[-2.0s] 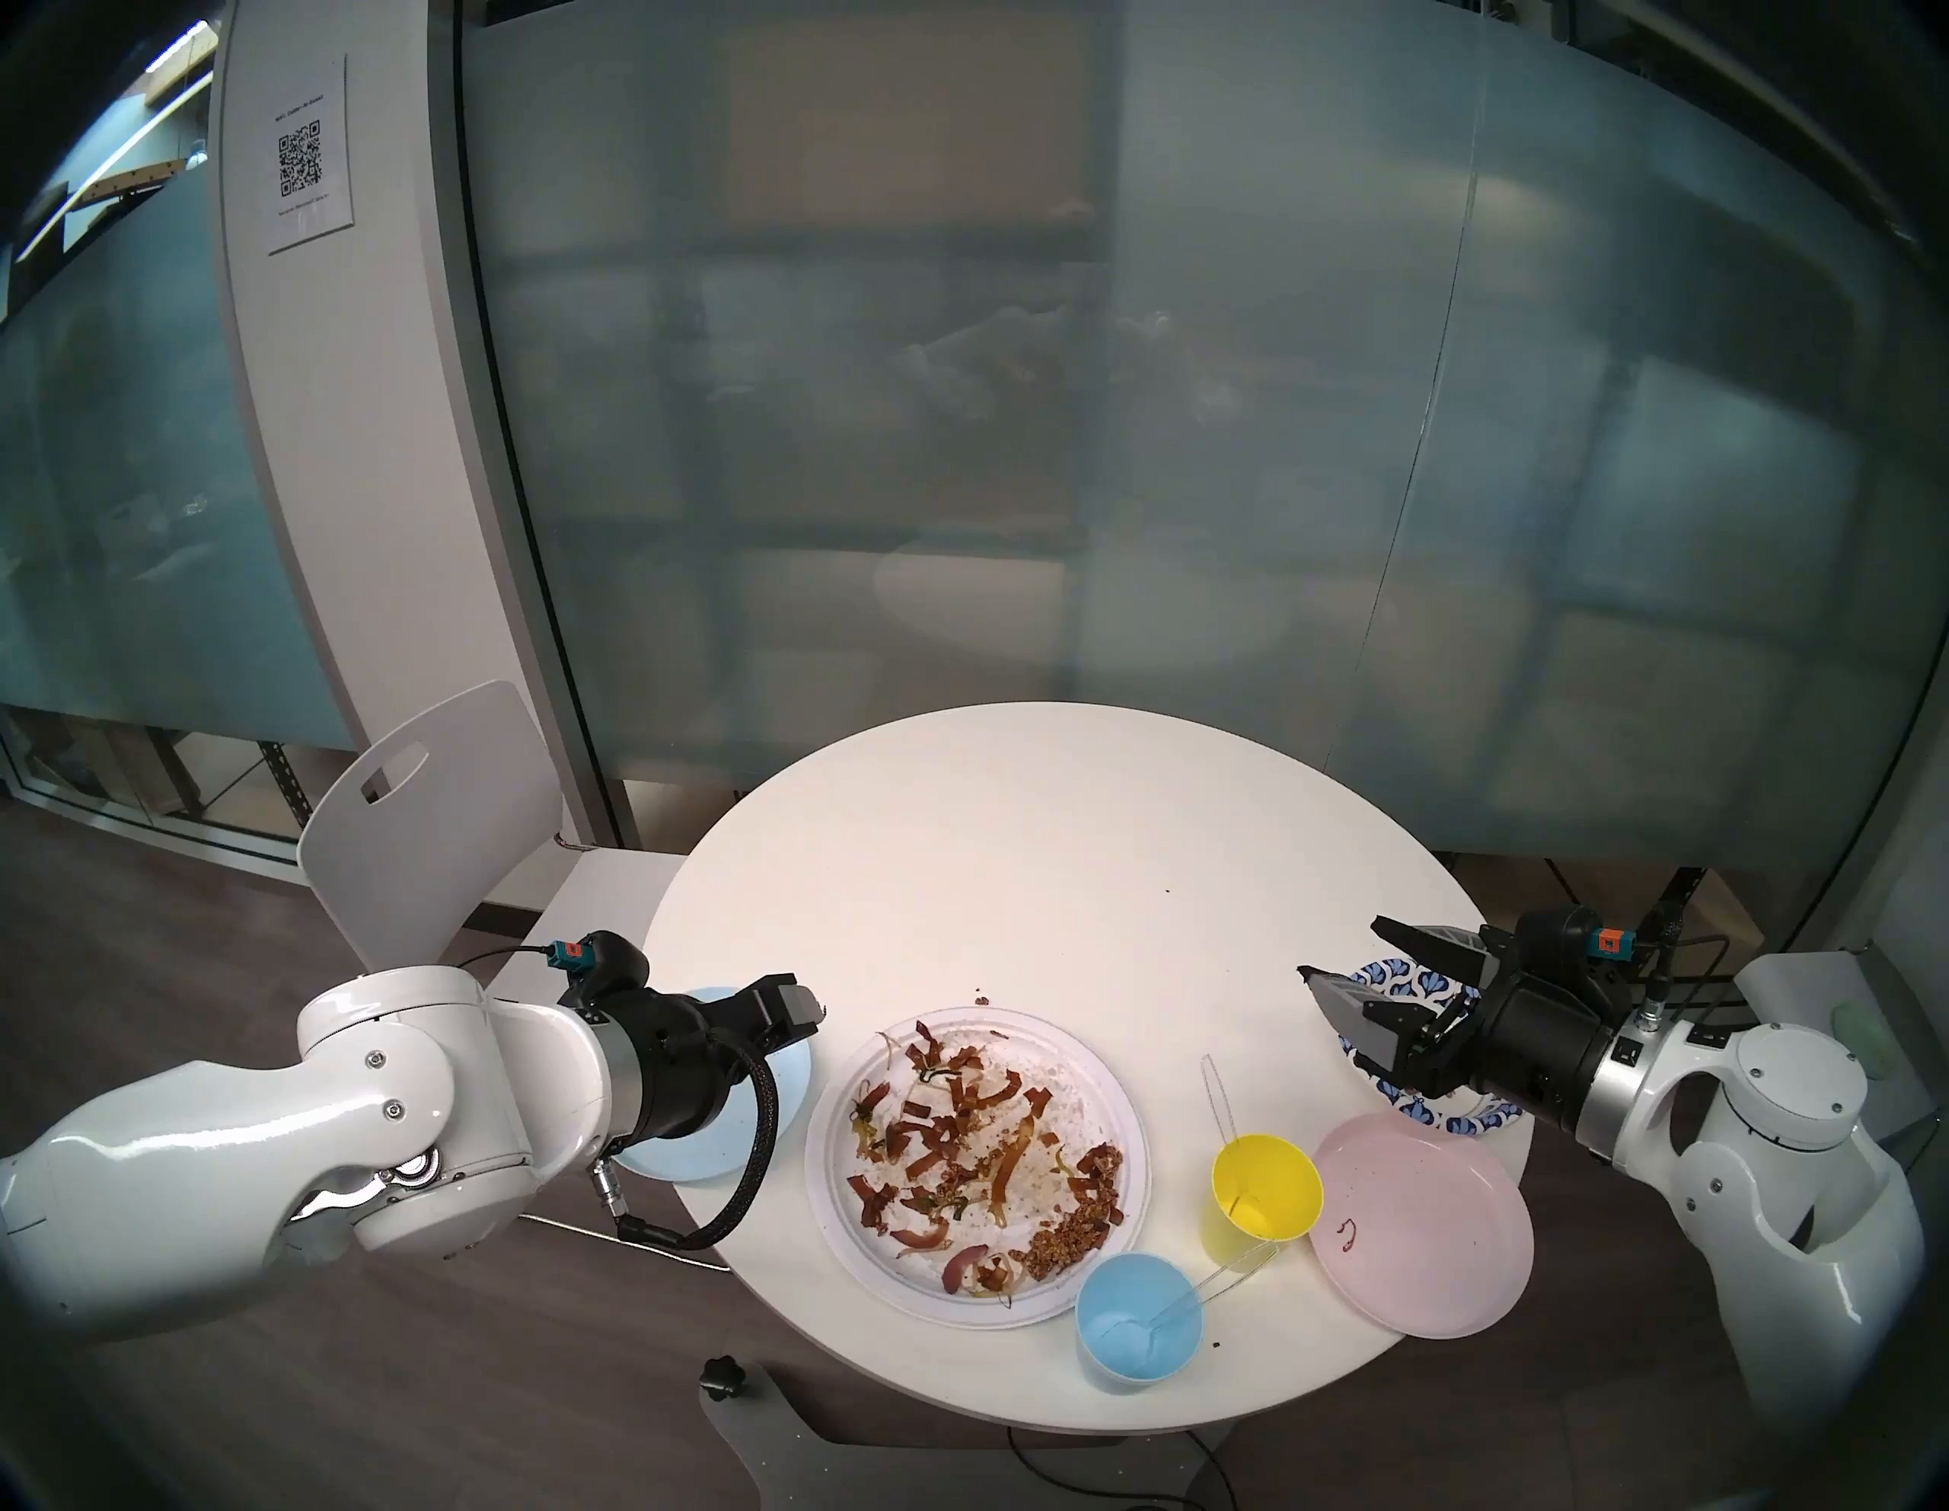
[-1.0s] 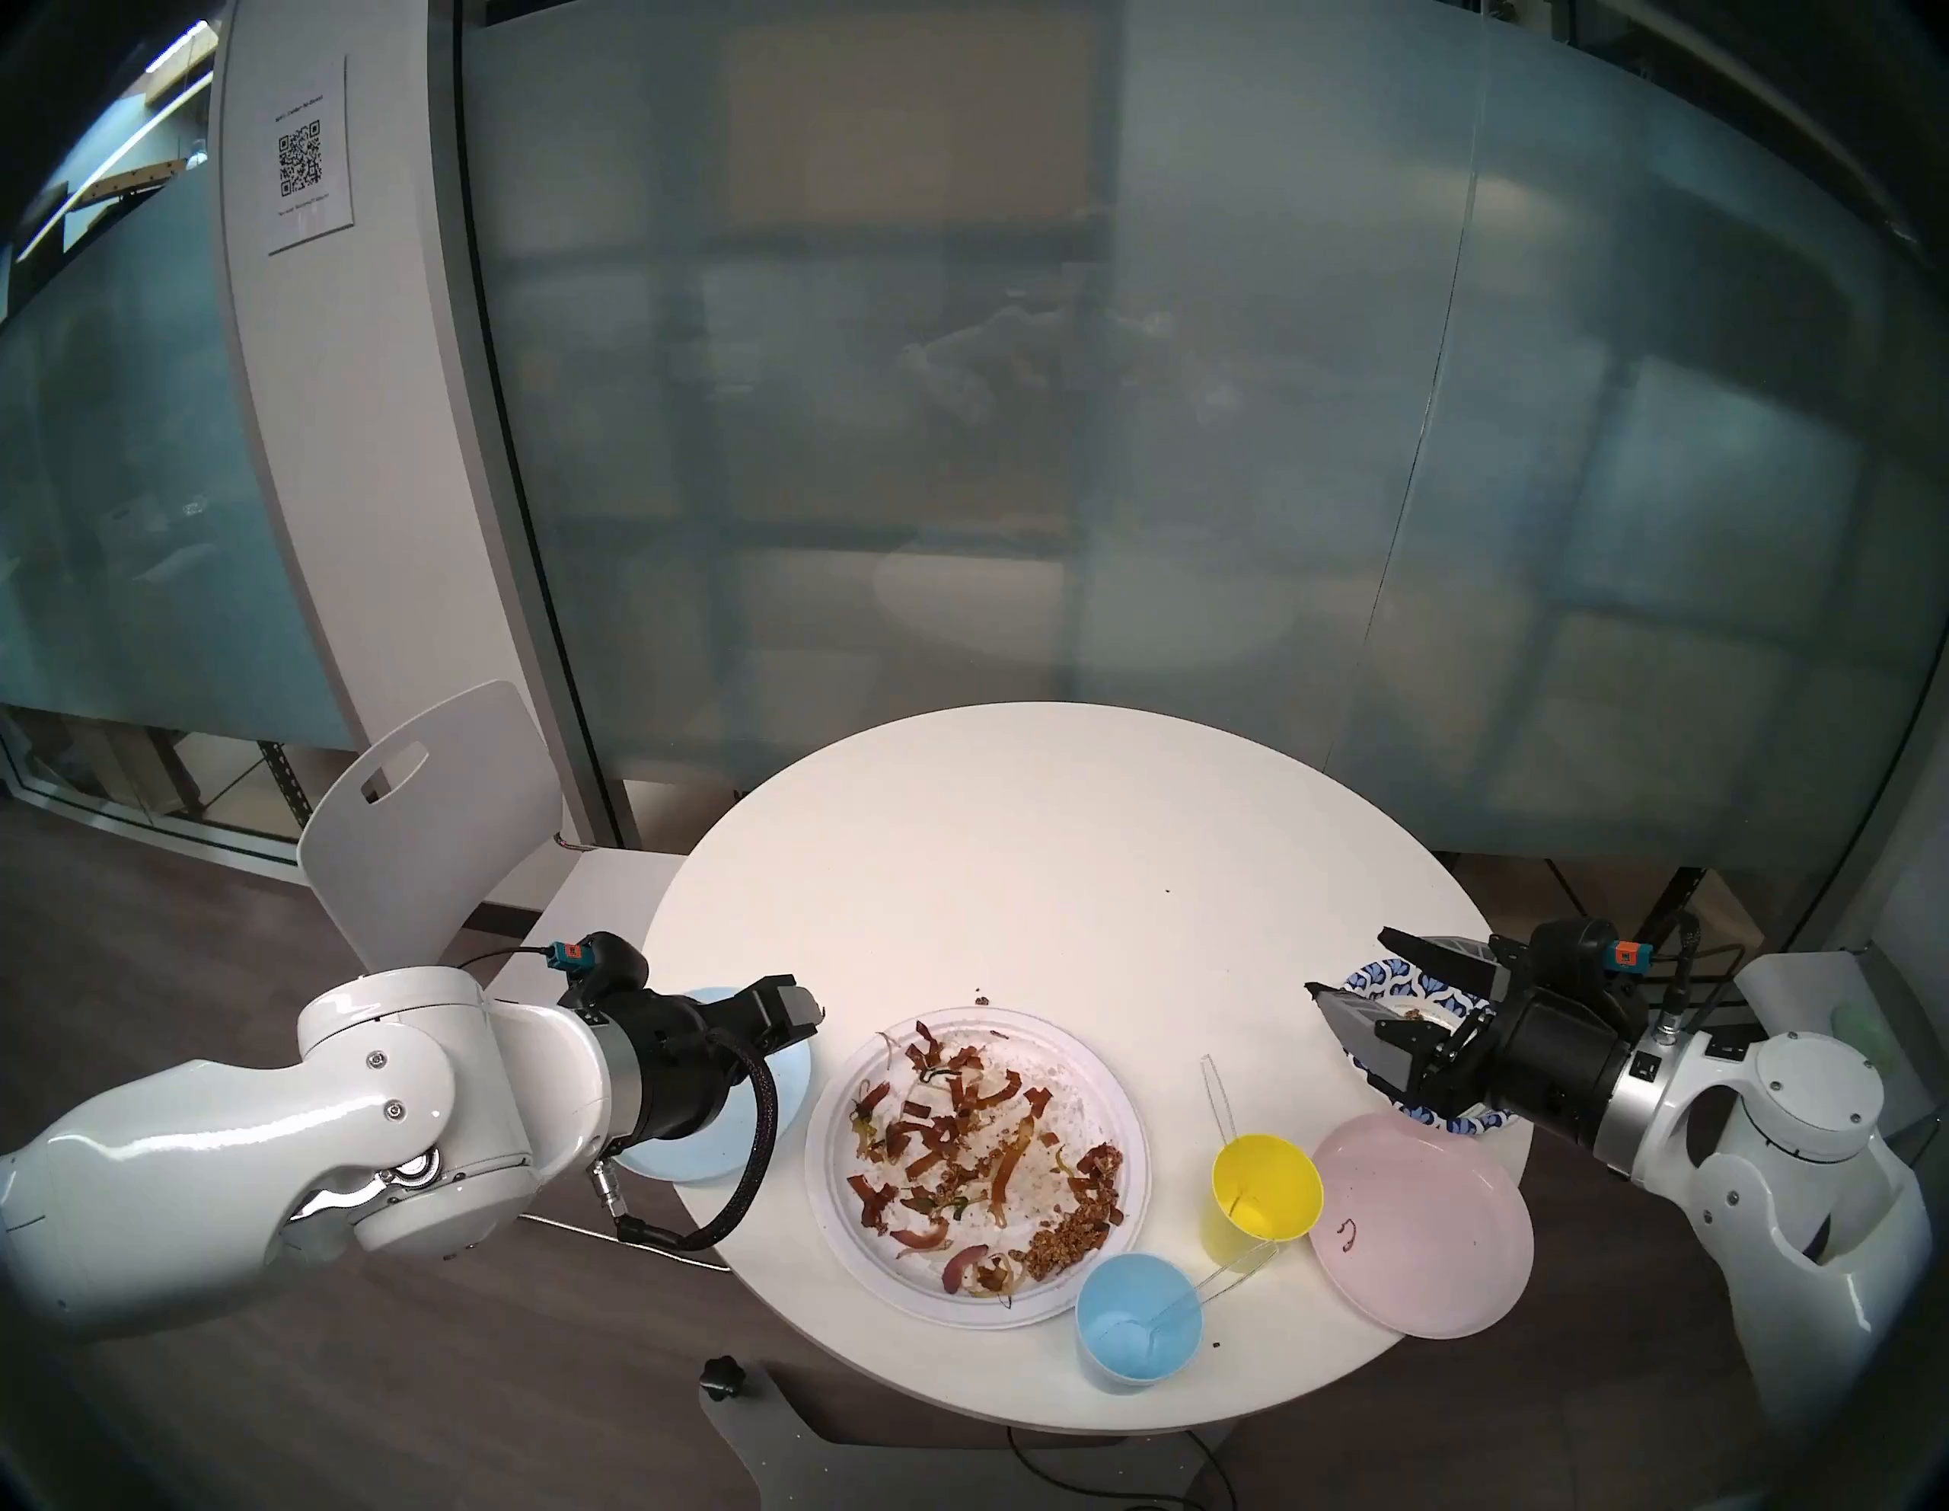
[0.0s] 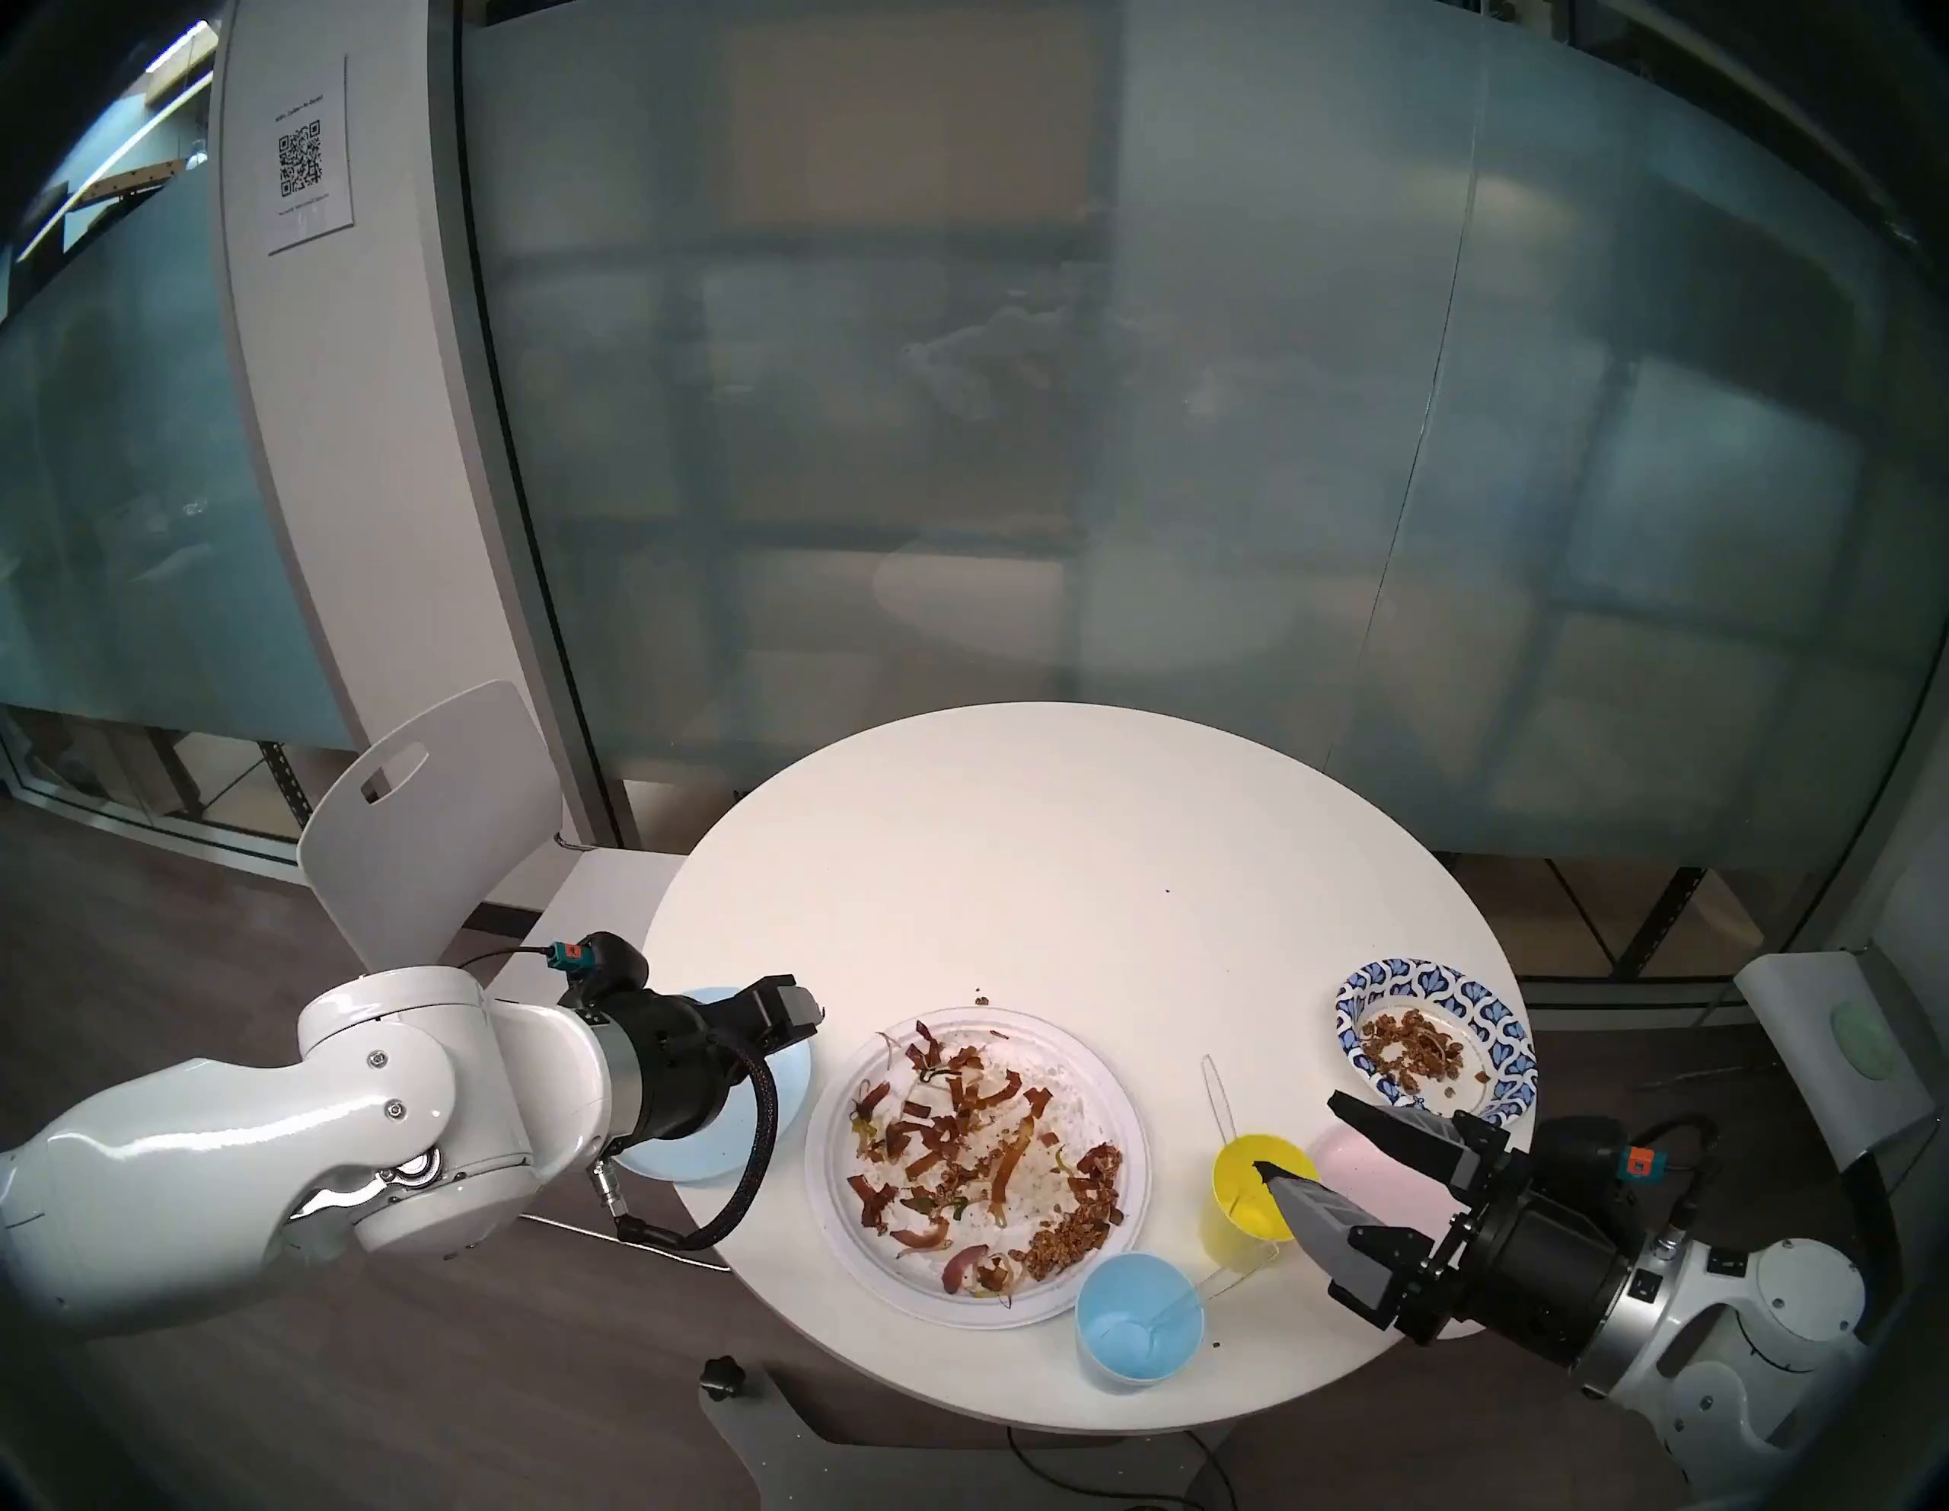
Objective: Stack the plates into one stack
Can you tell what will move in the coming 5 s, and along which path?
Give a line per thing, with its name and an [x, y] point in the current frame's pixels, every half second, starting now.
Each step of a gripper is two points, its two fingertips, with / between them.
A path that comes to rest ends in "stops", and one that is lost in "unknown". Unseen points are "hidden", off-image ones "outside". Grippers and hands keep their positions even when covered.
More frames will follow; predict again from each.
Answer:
robot's right gripper: [1329, 1115]/[1261, 1172] [1327, 1206]/[1267, 1261] [1333, 1231]/[1258, 1301] [1333, 1238]/[1251, 1305] [1354, 1233]/[1271, 1290] [1323, 1219]/[1244, 1267] [1294, 1214]/[1226, 1252] [1270, 1214]/[1209, 1248] [1247, 1219]/[1212, 1239] [1243, 1213]/[1219, 1227] [1233, 1210]/[1224, 1215]

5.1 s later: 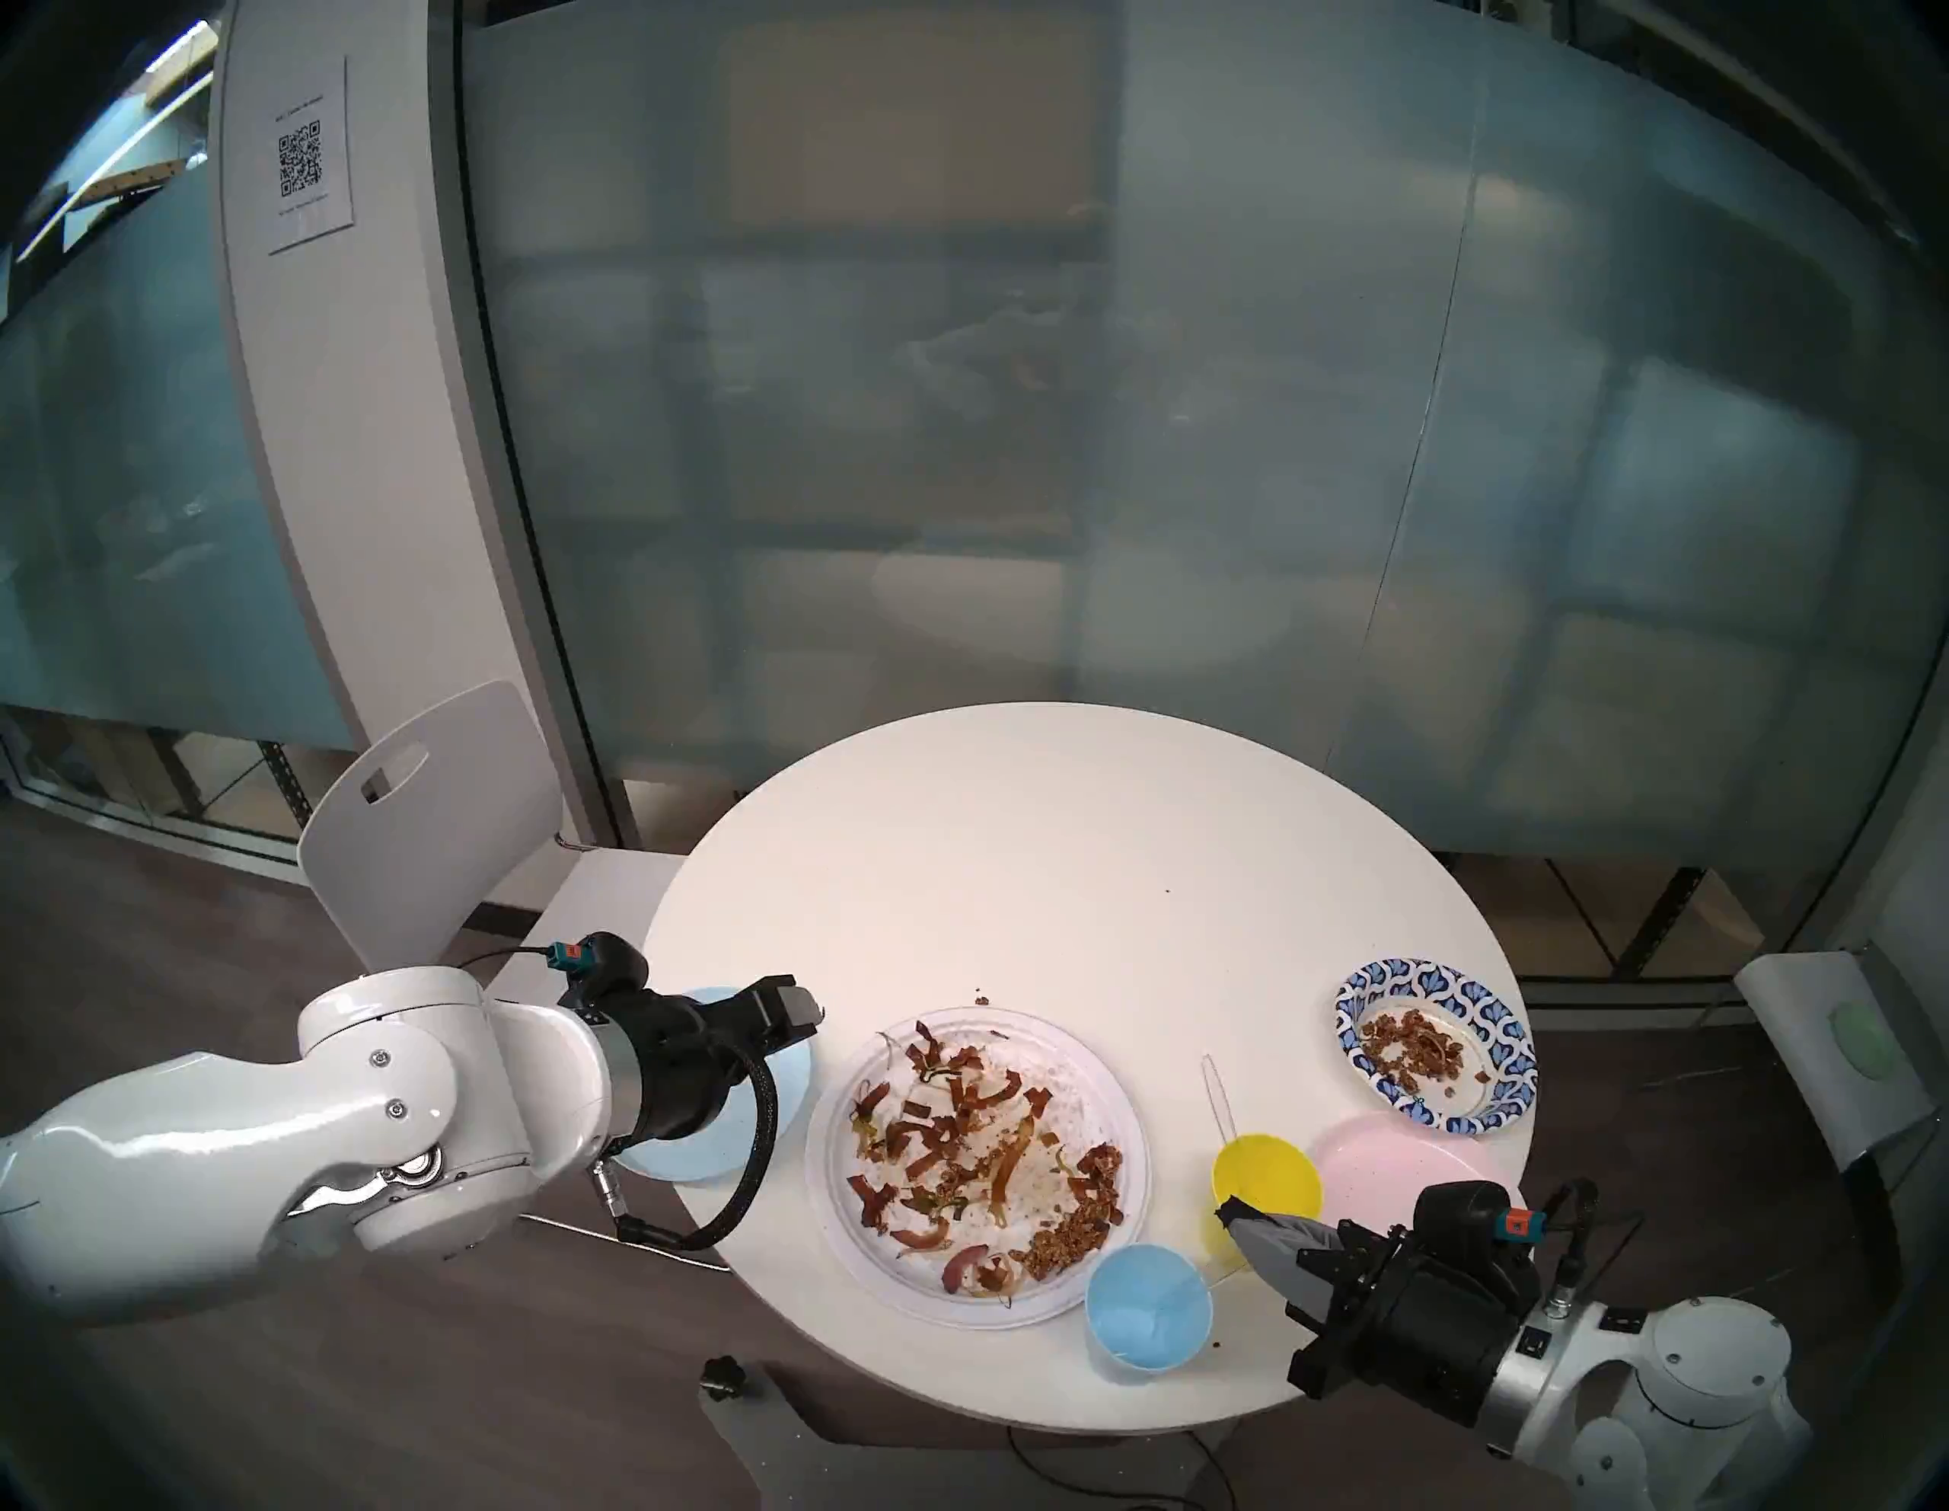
clear plastic utensil: [1191, 1295] [1193, 1267] [1223, 1238] [1282, 1210] [1373, 1185] [1360, 1170] [1343, 1159] [1315, 1169] [1289, 1168] [1273, 1155] [1249, 1142]
robot's right gripper: [1228, 1211]/[1225, 1212] [1227, 1192]/[1224, 1194] [1257, 1164]/[1255, 1166] [1332, 1145]/[1329, 1147] [1426, 1118]/[1424, 1120] [1433, 1088]/[1432, 1090] [1379, 1093]/[1377, 1095] [1347, 1104]/[1344, 1106] [1315, 1085]/[1313, 1087] [1298, 1082]/[1296, 1083] [1293, 1054]/[1276, 1067]

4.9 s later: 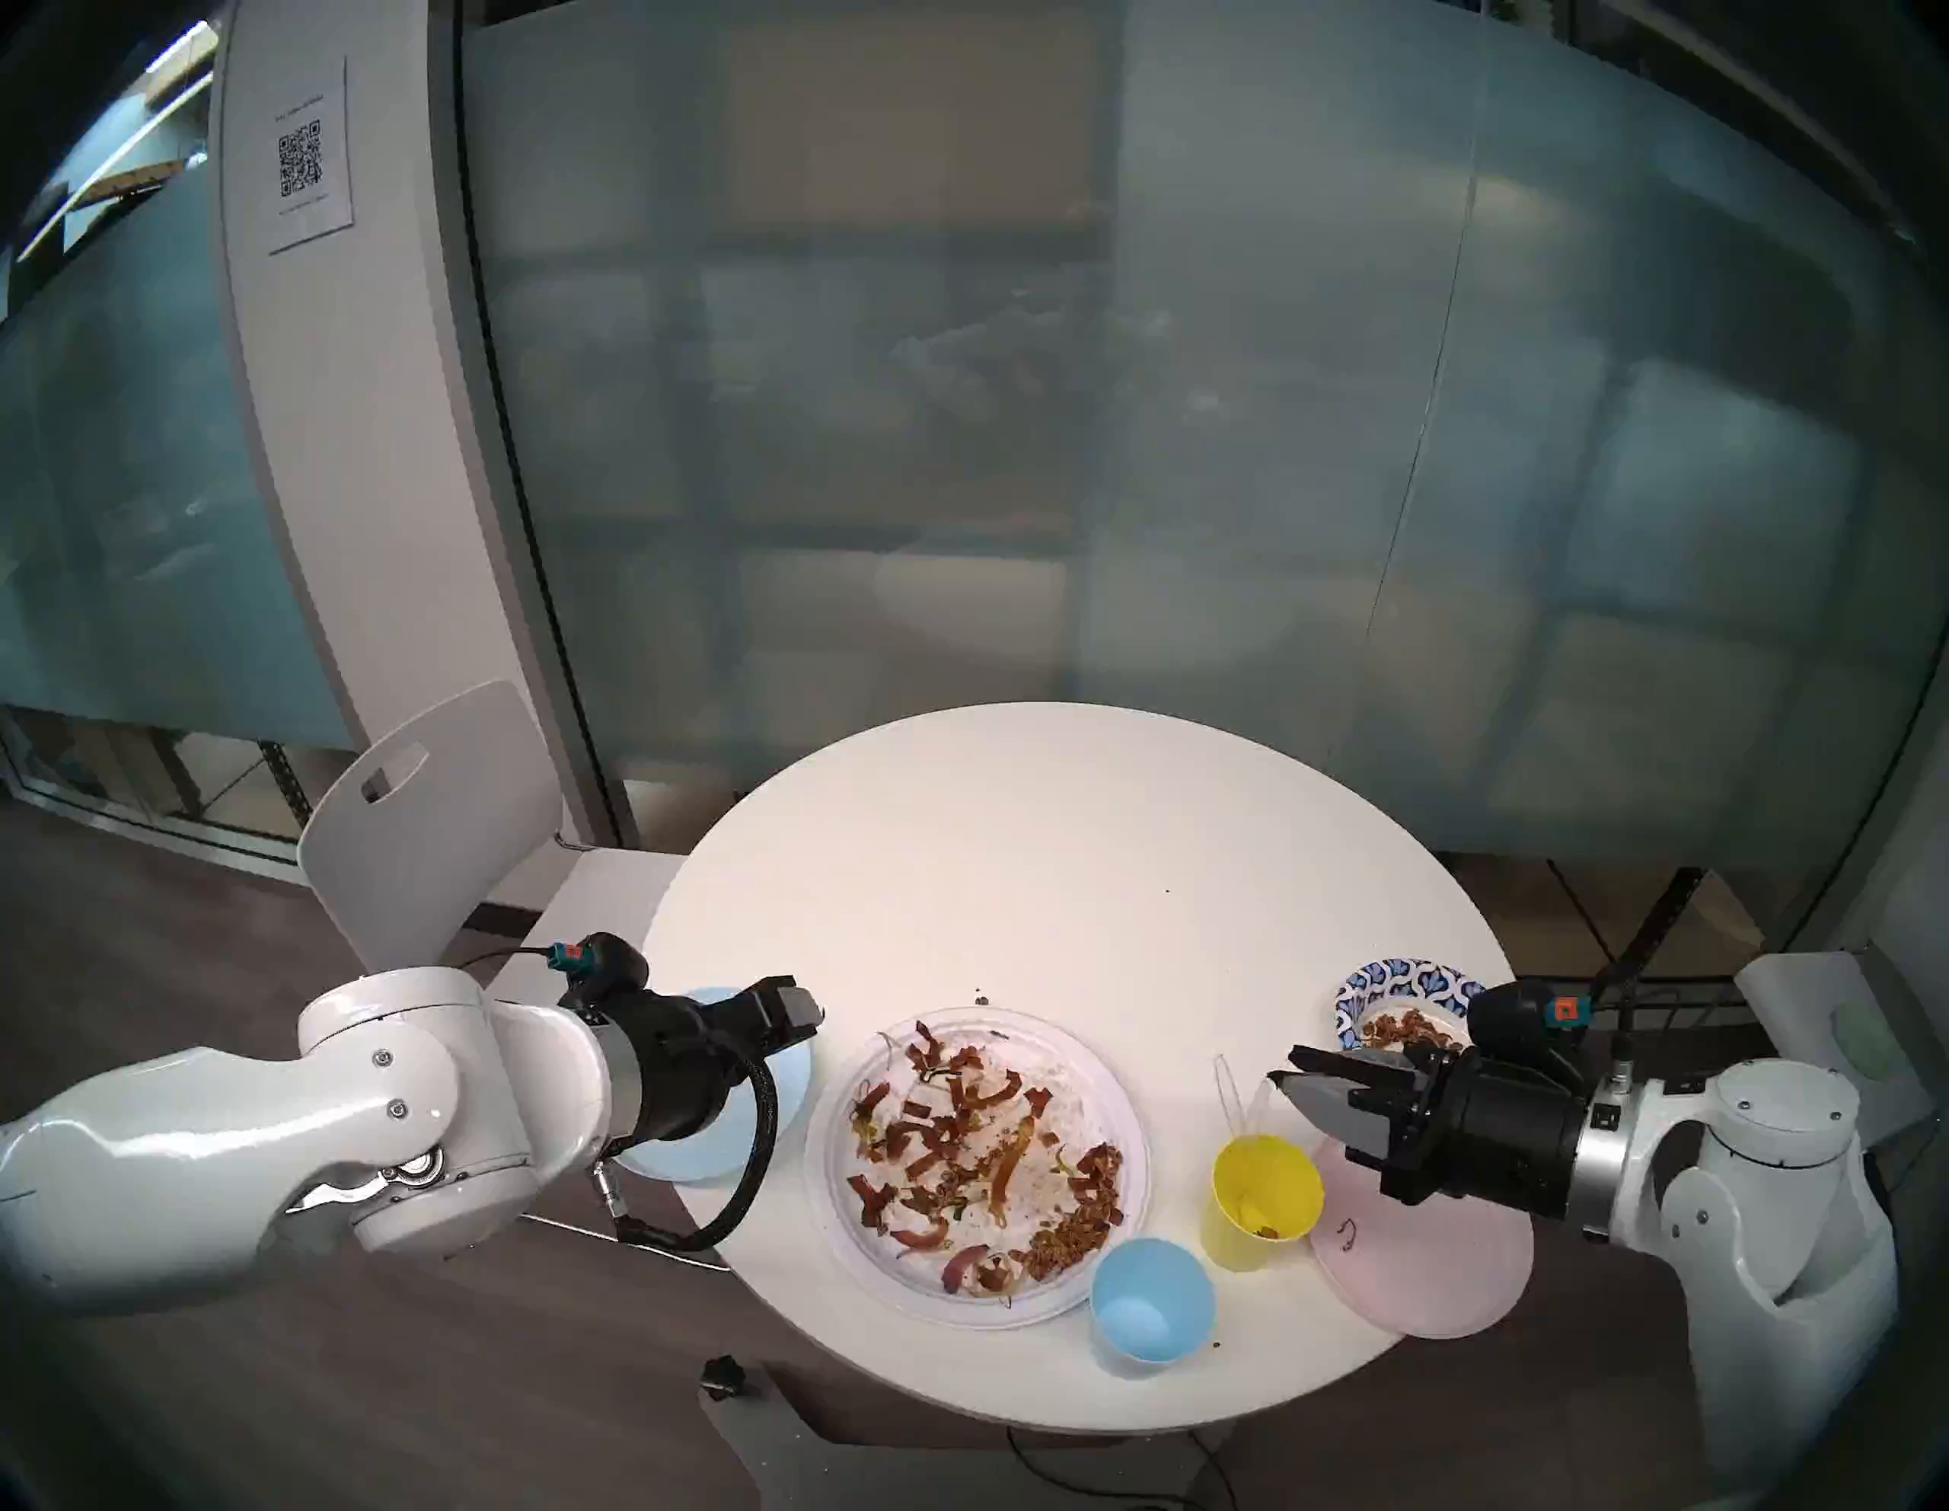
clear plastic utensil: [1252, 1142] [1239, 1139] [1239, 1139] [1239, 1139] [1239, 1139] [1239, 1139] [1239, 1139] [1239, 1139] [1239, 1138] [1245, 1128] [1274, 1086]
clear plastic utensil: [1236, 1139] [1236, 1139] [1236, 1139] [1236, 1139] [1236, 1139] [1236, 1139] [1236, 1139] [1236, 1139] [1238, 1138] [1244, 1128] [1267, 1084]
yellow cup: [1261, 1200] [1261, 1200] [1261, 1200] [1261, 1200] [1261, 1200] [1261, 1200] [1261, 1200] [1261, 1200] [1262, 1198] [1267, 1187] [1282, 1151]
robot's right gripper: [1290, 1063]/[1280, 1070] [1322, 1026]/[1283, 1053] [1321, 1109]/[1293, 1127] [1309, 1163]/[1281, 1180] [1324, 1148]/[1297, 1163] [1333, 1150]/[1284, 1176] [1322, 1147]/[1282, 1169] [1301, 1145]/[1269, 1164] [1298, 1147]/[1264, 1170] [1295, 1139]/[1279, 1150] [1308, 1103]/[1306, 1105]

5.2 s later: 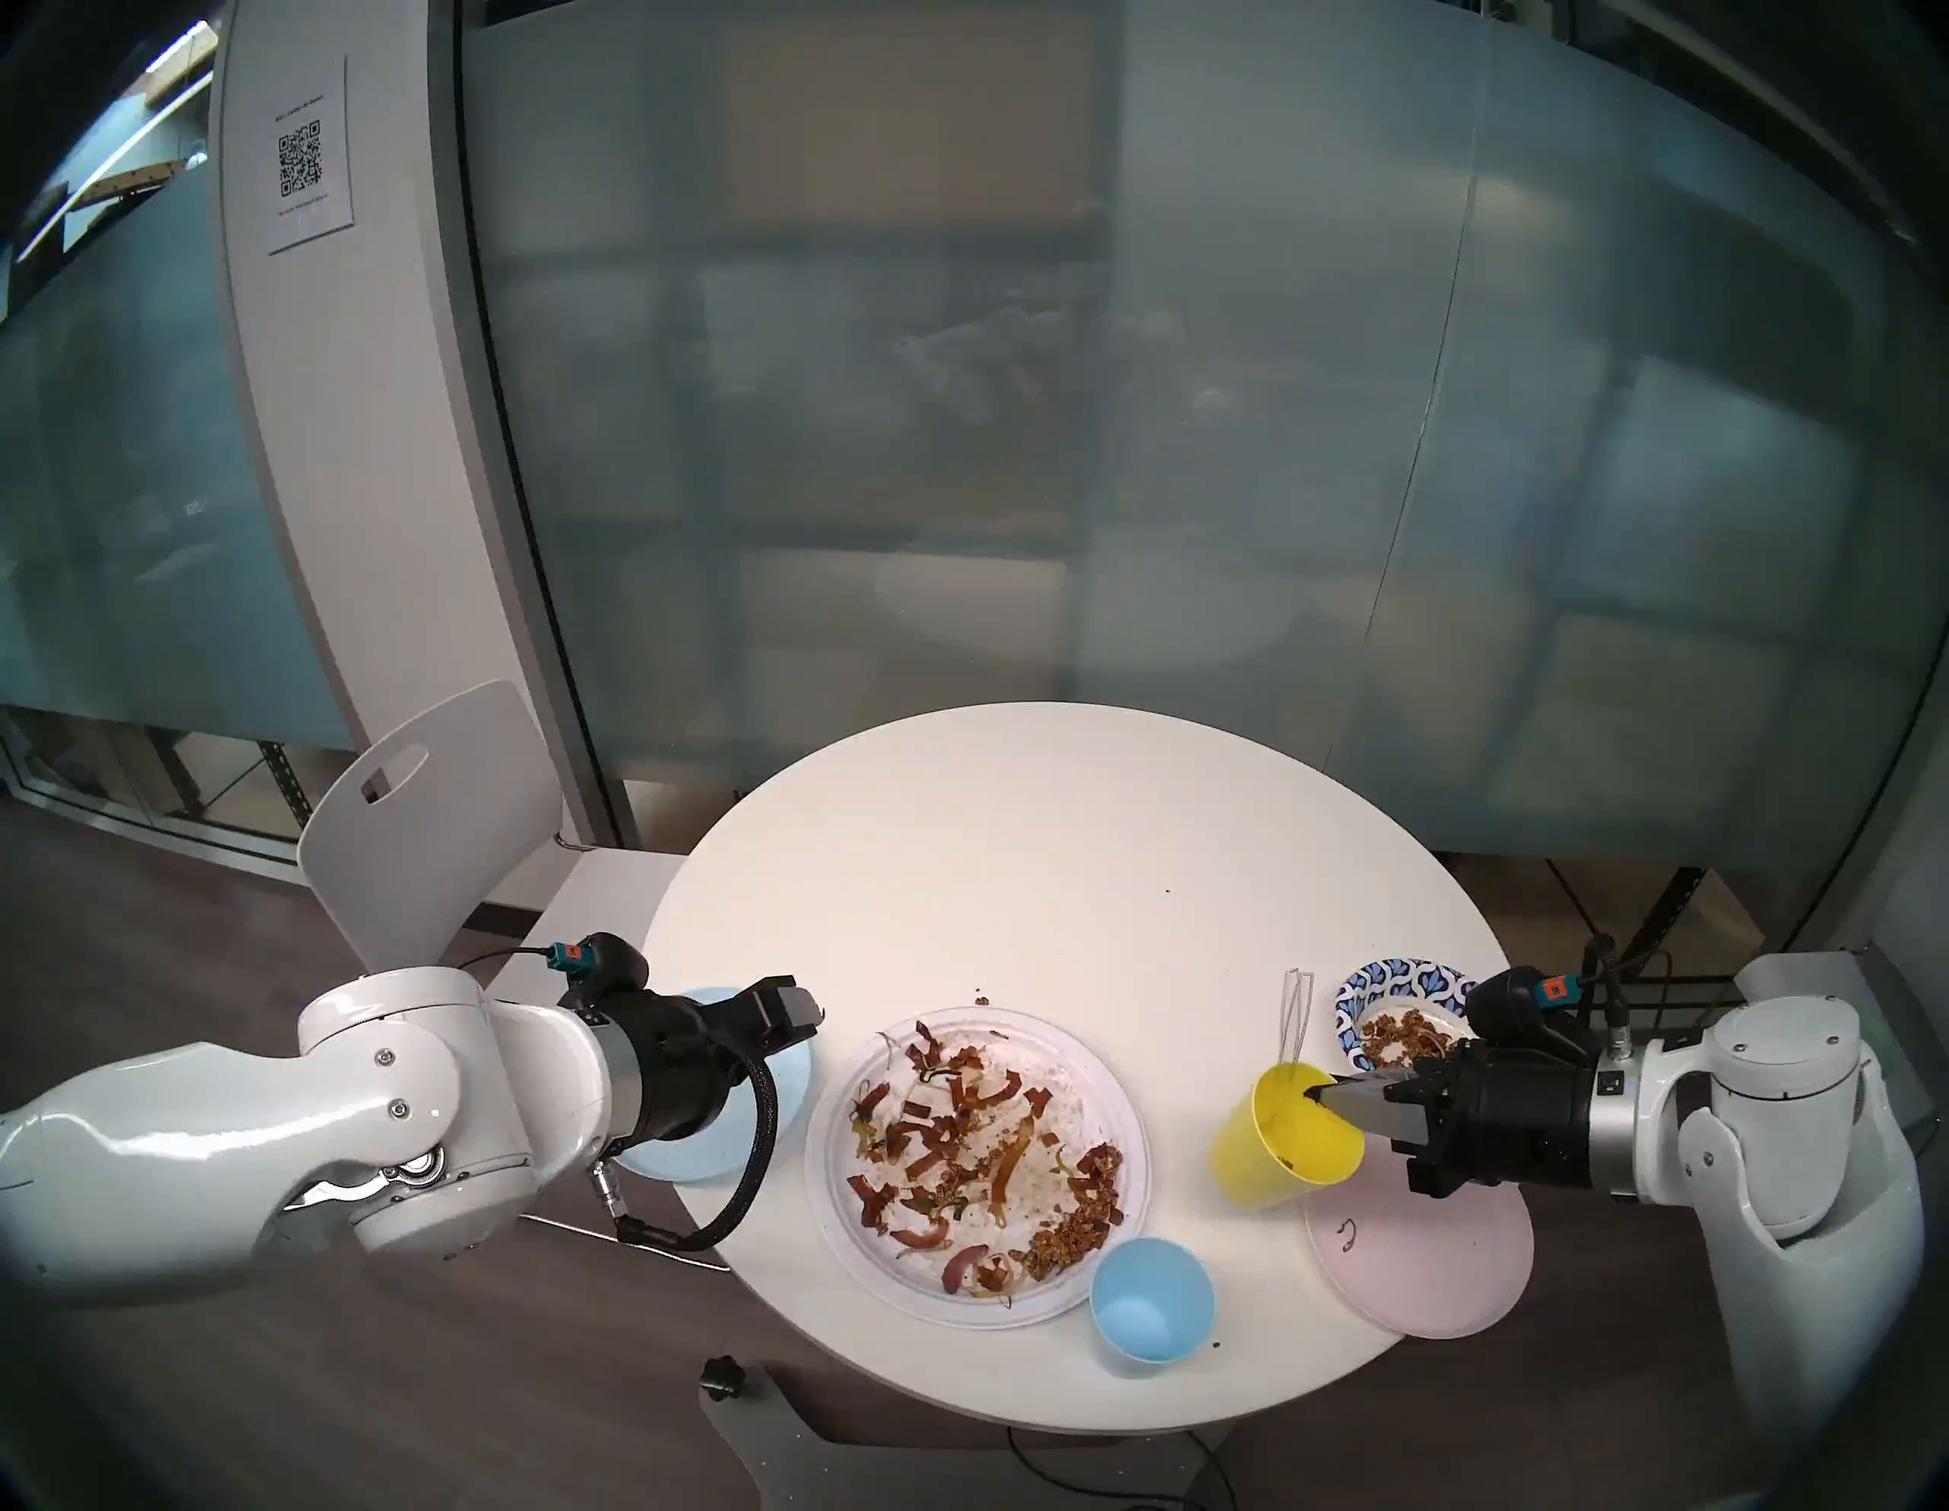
clear plastic utensil: [1285, 1069] [1288, 1098] [1254, 1137] [1221, 1162] [1194, 1167] [1187, 1178] [1200, 1191] [1185, 1197] [1214, 1160] [1243, 1122] [1247, 1110]
clear plastic utensil: [1276, 1066] [1256, 1093] [1220, 1136] [1187, 1165] [1165, 1177] [1159, 1188] [1169, 1203] [1154, 1215] [1186, 1171] [1218, 1127] [1217, 1115]
blue cup: [1151, 1307] [1151, 1307] [1151, 1307] [1151, 1307] [1151, 1307] [1153, 1308] [1157, 1310] [1157, 1313] [1190, 1265] [1224, 1216] [1229, 1196]
yellow cup: [1288, 1136] [1258, 1173] [1226, 1223] [1197, 1252] [1180, 1254] [1179, 1264] [1194, 1280] [1181, 1283] [1209, 1235] [1237, 1188] [1240, 1171]
robot's right gripper: [1315, 1086]/[1313, 1088] [1285, 1123]/[1283, 1125] [1251, 1176]/[1249, 1179] [1220, 1187]/[1219, 1190] [1197, 1185]/[1195, 1188] [1201, 1194]/[1199, 1197] [1207, 1214]/[1205, 1218] [1198, 1212]/[1196, 1216] [1237, 1176]/[1235, 1179] [1259, 1134]/[1257, 1137] [1263, 1087]/[1259, 1093]

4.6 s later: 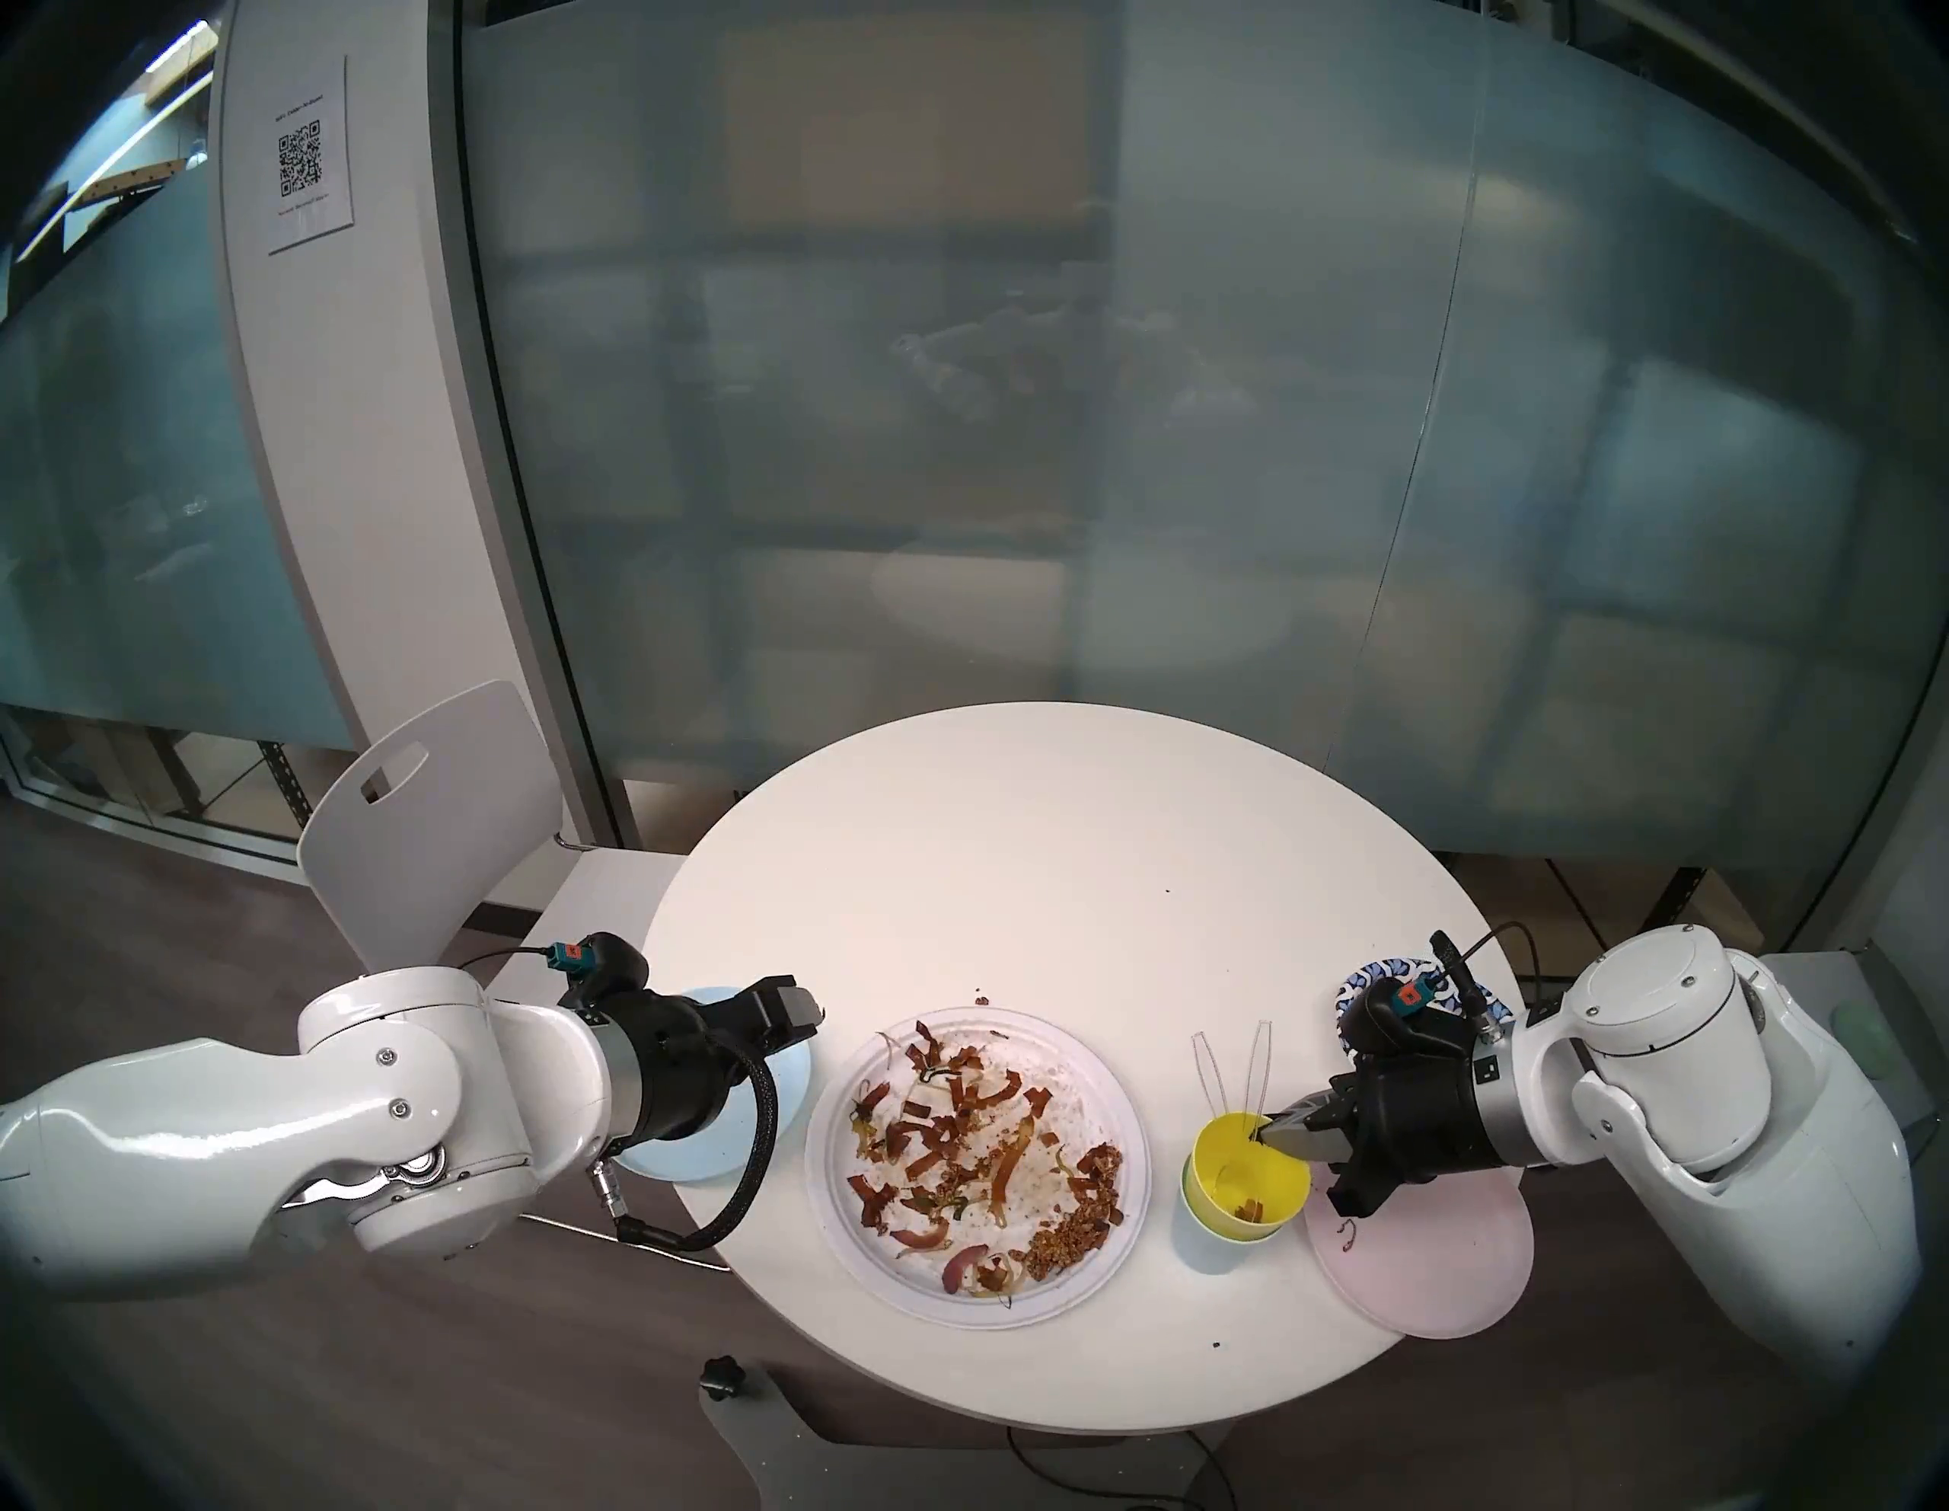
light blue plate: [700, 1084] [700, 1084] [700, 1084] [700, 1084] [700, 1084] [700, 1084] [700, 1084] [707, 1081] [725, 1075] [727, 1050] [729, 1025]
robot's left gripper: [733, 1061]/[816, 1010] [733, 1061]/[816, 1010] [733, 1062]/[816, 1011] [706, 1058]/[794, 1014] [597, 1056]/[683, 1016] [574, 1078]/[654, 1036] [577, 1120]/[657, 1082] [593, 1150]/[668, 1116] [624, 1125]/[653, 1112] [638, 1097]/[642, 1095] [608, 1078]/[612, 1075]
robot's right gripper: [1260, 1123]/[1258, 1126] [1266, 1082]/[1259, 1094] [1304, 1036]/[1272, 1073] [1323, 1007]/[1286, 1037] [1359, 1005]/[1308, 1032] [1376, 1001]/[1324, 1026] [1382, 995]/[1327, 1020] [1386, 987]/[1330, 1014] [1380, 983]/[1323, 1010] [1368, 973]/[1310, 1002] [1383, 966]/[1324, 994]

